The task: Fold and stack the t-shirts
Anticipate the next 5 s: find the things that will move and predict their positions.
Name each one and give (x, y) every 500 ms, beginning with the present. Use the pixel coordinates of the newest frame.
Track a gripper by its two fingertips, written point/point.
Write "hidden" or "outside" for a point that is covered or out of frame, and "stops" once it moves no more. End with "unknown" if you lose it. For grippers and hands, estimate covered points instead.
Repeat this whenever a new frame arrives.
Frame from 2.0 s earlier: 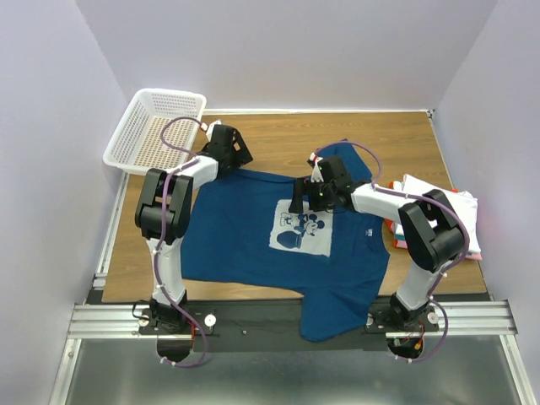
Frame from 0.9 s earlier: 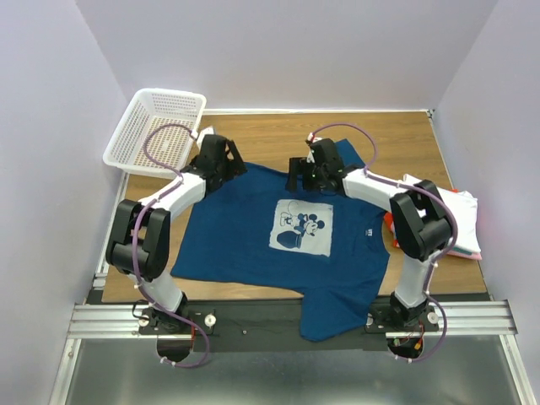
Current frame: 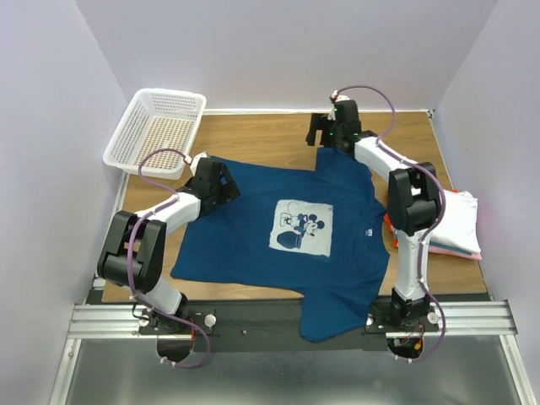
blue t-shirt with cartoon print: (287, 233) (289, 234) (289, 231) (289, 227) (289, 227) (289, 226) (289, 212) (292, 197) stops
robot's left gripper: (213, 202)/(236, 192) (221, 180)/(243, 170) (220, 183)/(242, 174) (221, 174)/(243, 165) (214, 176)/(237, 167) (216, 193)/(239, 185) (218, 176)/(240, 168) (216, 171)/(238, 163) (215, 168)/(237, 160) (203, 191)/(226, 179) (192, 249)/(212, 230)
robot's right gripper: (307, 140)/(330, 141) (324, 147)/(345, 152) (337, 139)/(356, 148) (331, 132)/(349, 138) (344, 143)/(369, 148) (341, 181)/(365, 186) (336, 163)/(360, 168) (332, 147)/(354, 150) (331, 143)/(353, 147) (345, 147)/(371, 153) (350, 168)/(375, 178)

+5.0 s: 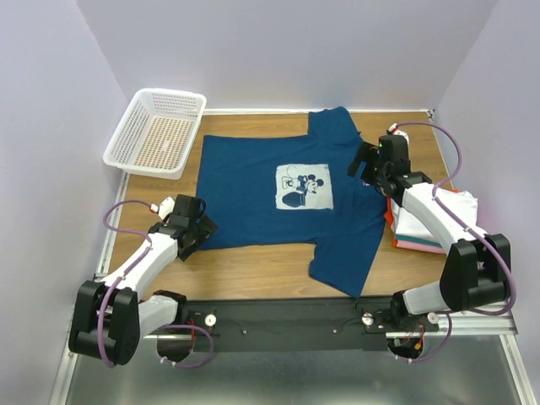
blue t-shirt with cartoon print: (292, 195) (292, 195) (292, 195) (292, 195) (292, 195) (292, 195) (292, 191) (292, 181) (291, 175) (291, 172) (291, 171)
robot's left gripper: (192, 249)/(212, 230) (193, 244)/(203, 233) (198, 241)/(198, 241) (198, 238)/(198, 238) (198, 237)/(198, 237) (199, 237)/(199, 237) (201, 229)/(201, 229) (204, 209)/(204, 209) (204, 195)/(204, 195) (200, 192)/(200, 192) (199, 188)/(199, 188)
robot's right gripper: (350, 168)/(375, 178) (350, 170)/(376, 179) (350, 175)/(375, 183) (311, 240)/(339, 237) (330, 282)/(354, 280) (342, 285)/(343, 285) (341, 259)/(341, 259) (348, 211)/(348, 211) (348, 183)/(348, 183) (350, 165)/(350, 165) (343, 157)/(343, 157)

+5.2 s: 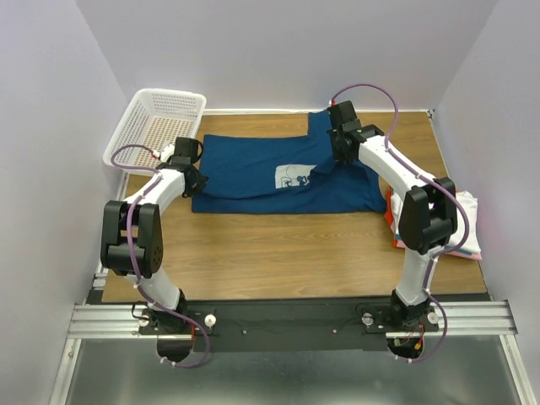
blue t-shirt with cartoon print: (291, 170) (291, 170) (291, 170) (291, 170) (291, 173) (289, 187) (284, 203) (282, 207) stops
robot's left gripper: (199, 188)/(199, 188) (193, 187)/(205, 176) (190, 181)/(210, 164) (213, 189)/(234, 176) (215, 194)/(236, 182) (206, 218)/(227, 204) (199, 234)/(220, 218) (195, 242)/(216, 225) (193, 191)/(213, 176) (196, 183)/(211, 170) (194, 187)/(204, 175)
robot's right gripper: (344, 155)/(344, 155) (341, 152)/(341, 152) (326, 156)/(352, 155) (325, 185)/(350, 186) (330, 196)/(355, 197) (329, 216)/(355, 218) (327, 230)/(353, 233) (325, 224)/(351, 228) (327, 202)/(353, 206) stops

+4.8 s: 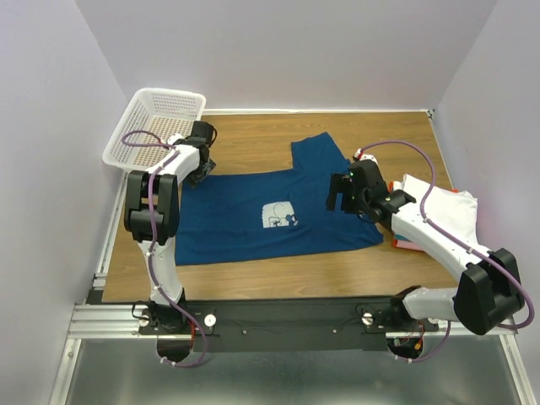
robot's left gripper: (194, 185)/(205, 174) (193, 182)/(202, 170) (191, 182)/(200, 170) (193, 182)/(197, 177) (195, 181)/(195, 181) (198, 180)/(198, 180) (199, 179)/(199, 179) (199, 179)/(199, 179) (200, 181)/(200, 181) (198, 191)/(198, 191) (194, 177)/(194, 177)
robot's right gripper: (328, 202)/(355, 204) (328, 202)/(356, 204) (328, 202)/(356, 204) (329, 203)/(356, 205) (326, 189)/(354, 192) (318, 129)/(343, 132) (314, 134)/(336, 133) (321, 137)/(331, 137) (328, 140)/(328, 140) (334, 147)/(334, 147) (339, 153)/(339, 153)

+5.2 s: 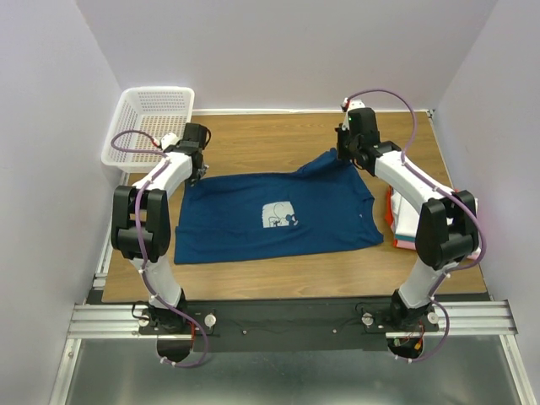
blue t-shirt with cartoon print: (281, 212) (280, 218) (279, 224) (279, 226) (279, 227) stops
robot's left gripper: (194, 179)/(194, 179) (192, 194)/(192, 194) (193, 210)/(193, 210) (195, 214)/(195, 214) (194, 223)/(195, 223) (178, 223)/(194, 206) (195, 219)/(215, 204) (189, 220)/(209, 205) (187, 224)/(207, 209) stops
robot's right gripper: (340, 149)/(340, 149) (348, 157)/(348, 157) (355, 177)/(355, 177) (360, 190)/(360, 190) (357, 214)/(358, 215) (346, 220)/(369, 227) (325, 214)/(349, 218) (304, 230)/(327, 228) (282, 261)/(303, 249) (303, 220)/(330, 218) (354, 205)/(369, 210)

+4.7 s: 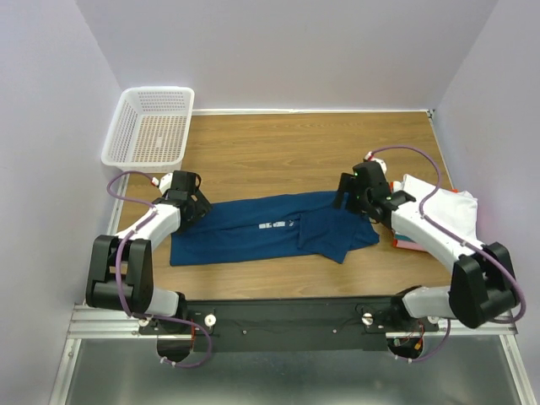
blue t-shirt with cartoon print: (275, 228) (275, 228) (274, 227) (274, 226) (274, 225) (273, 224) (272, 222) (271, 211) (283, 202) (295, 200) (296, 201)
robot's left gripper: (185, 225)/(206, 211) (185, 225)/(206, 211) (185, 224)/(205, 210) (185, 224)/(205, 209) (183, 223)/(204, 209) (183, 213)/(204, 198) (200, 203)/(221, 192) (216, 220)/(238, 212) (254, 231)/(275, 227) (289, 241)/(310, 241) (274, 238)/(299, 238)
robot's right gripper: (335, 203)/(359, 208) (354, 204)/(366, 208) (358, 207)/(360, 207) (358, 199)/(358, 199) (360, 191)/(365, 192) (339, 182)/(365, 188) (323, 231)/(347, 239) (324, 193)/(347, 201) (311, 152)/(333, 154) (294, 138)/(313, 138) (301, 129)/(322, 131)

